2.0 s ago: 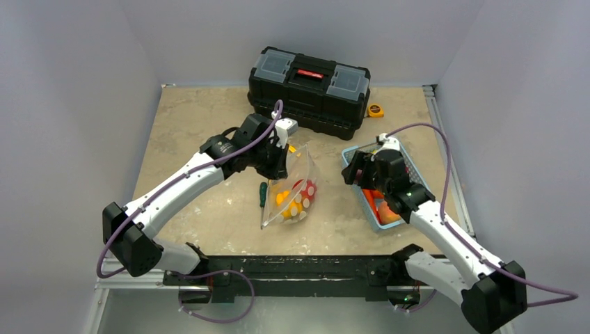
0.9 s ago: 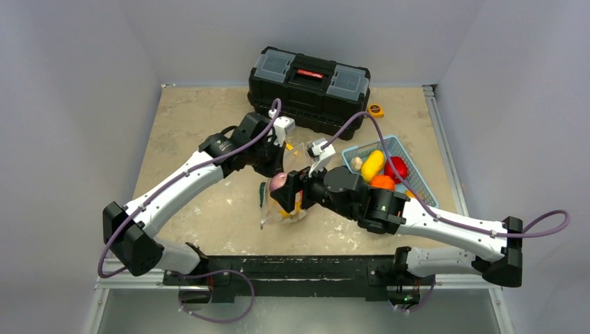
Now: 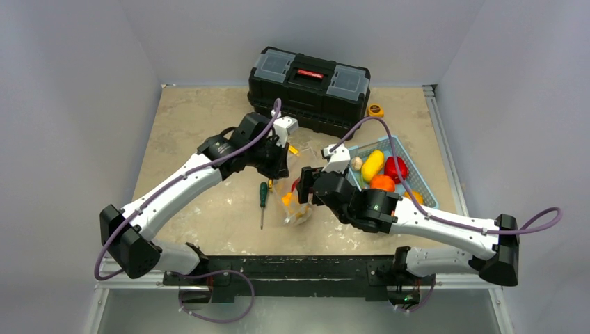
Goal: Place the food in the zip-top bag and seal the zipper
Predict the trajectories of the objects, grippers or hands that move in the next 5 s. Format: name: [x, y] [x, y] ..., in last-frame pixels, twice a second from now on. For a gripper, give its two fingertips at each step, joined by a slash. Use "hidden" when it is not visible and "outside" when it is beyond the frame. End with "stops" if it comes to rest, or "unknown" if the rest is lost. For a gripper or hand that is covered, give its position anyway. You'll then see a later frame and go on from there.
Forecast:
purple onion: hidden hidden [298, 185] [297, 185] hidden [290, 184] [280, 192] [282, 194] [289, 195] stops
robot's left gripper: [289, 175]/[289, 175] [289, 175]/[289, 175] [294, 177]/[294, 177] [292, 175]/[292, 175] [293, 171]/[293, 171] [288, 173]/[288, 173] [295, 177]/[295, 177] [301, 176]/[301, 176] [304, 177]/[304, 177] [300, 184]/[300, 184] [295, 177]/[295, 177]
robot's right gripper: [299, 184]/[321, 181] [285, 181]/[306, 175] [299, 187]/[320, 180] [286, 194]/[304, 183] [294, 181]/[316, 177] [283, 189]/[301, 180] [274, 200]/[290, 185] [282, 196]/[299, 181] [282, 195]/[307, 180] [287, 186]/[315, 174] [279, 196]/[305, 183]

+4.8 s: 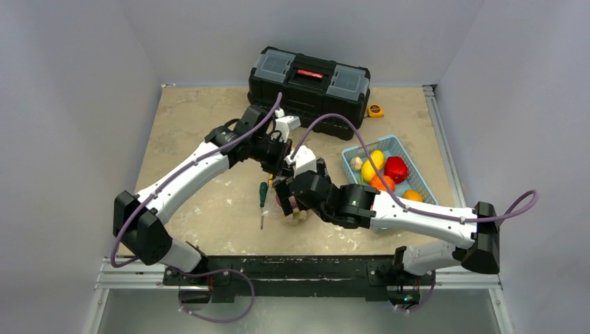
purple onion: [290, 198] [288, 192] [288, 190] [287, 190] [288, 191] [292, 193] [289, 193] [276, 192] stops
round red fruit: hidden hidden hidden hidden hidden hidden [306, 195] [287, 189] stops
yellow bell pepper: [296, 210] [294, 210] [293, 209] [293, 209] [295, 211] [302, 215] [297, 216] [278, 212] stops
robot's left gripper: [296, 178]/[296, 178] [294, 176]/[294, 176] [293, 175]/[293, 175] [294, 176]/[294, 176] [293, 175]/[293, 175] [279, 167]/[279, 167] [275, 166]/[275, 166] [280, 170]/[280, 170] stops
robot's right gripper: [282, 196]/[308, 182] [285, 190]/[309, 184] [288, 202]/[304, 203] [280, 198]/[293, 199] [276, 192]/[288, 195] [298, 188]/[298, 188] [296, 180]/[296, 180] [298, 191]/[311, 189] [345, 166]/[368, 171] [363, 160]/[386, 172] [367, 165]/[390, 179]

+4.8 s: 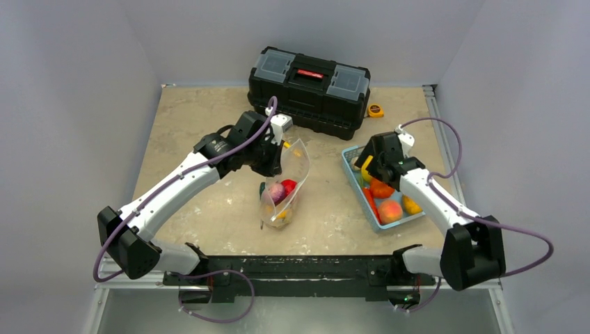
small orange pumpkin: [383, 187] [383, 188] [385, 189] [387, 187] [384, 177] [370, 168] [349, 167] [311, 177] [283, 168] [290, 169] [296, 172]
robot's right gripper: [361, 163]/[383, 176] [376, 167]/[399, 182] [375, 184]/[397, 197] [378, 181]/[395, 192] [379, 170]/[397, 182] [359, 167]/[376, 173] [344, 167]/[357, 170] [304, 182]/[316, 179] [275, 176]/[290, 169] [282, 175]/[301, 170] [287, 179]/[308, 175]

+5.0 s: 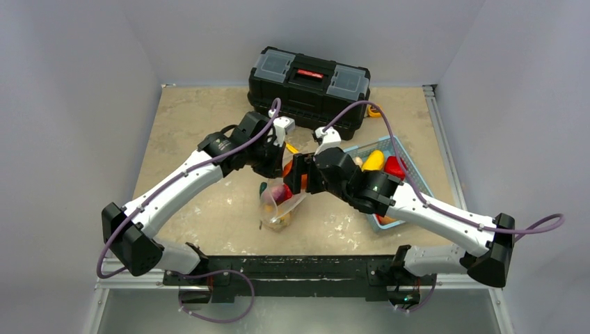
small orange pumpkin: [296, 173] [295, 173] [294, 188] stops
robot's right gripper: [287, 179]/[308, 174] [284, 175]/[309, 169] [285, 175]/[312, 168] [316, 167]/[344, 162] [362, 171]/[390, 176] [375, 173]/[399, 186] [360, 183]/[370, 188] [358, 188]/[370, 193] [368, 183]/[380, 189] [361, 173]/[379, 180] [356, 169]/[378, 176]

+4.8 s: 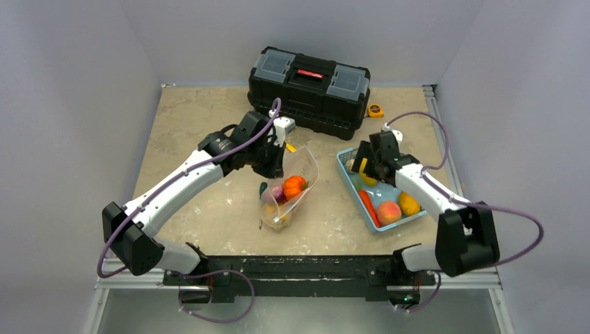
oblong yellow mango: [370, 171] [370, 171] [375, 165] [324, 156] [273, 184] [284, 185] [285, 190] [279, 201] stops
robot's right gripper: [357, 168]/[380, 176] [360, 170]/[372, 174] [368, 165]/[381, 169] [323, 164]/[331, 160] [271, 197]/[279, 188] [274, 191]/[287, 182] [276, 192]/[296, 180] [295, 187]/[315, 182] [307, 191]/[330, 190] [362, 164]/[386, 175] [352, 163]/[368, 172]

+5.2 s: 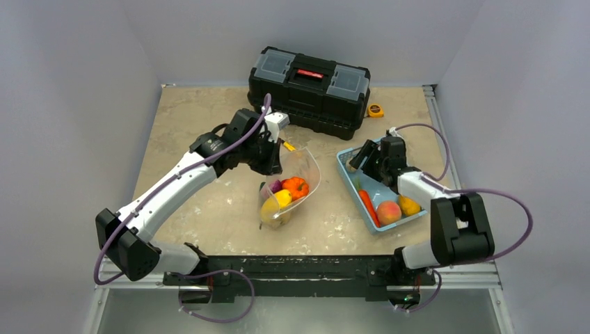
white garlic bulb: [351, 165] [352, 163] [361, 157] [349, 157] [298, 168] hidden [289, 174] stops
robot's right gripper: [351, 162]/[363, 169] [349, 163]/[356, 167] [358, 155]/[365, 158] [346, 156]/[353, 157] [291, 169]/[299, 167] [288, 165]/[306, 161] [314, 153]/[334, 150] [361, 162]/[378, 167] [355, 173]/[367, 177] [357, 179]/[371, 185] [359, 190]/[372, 196]

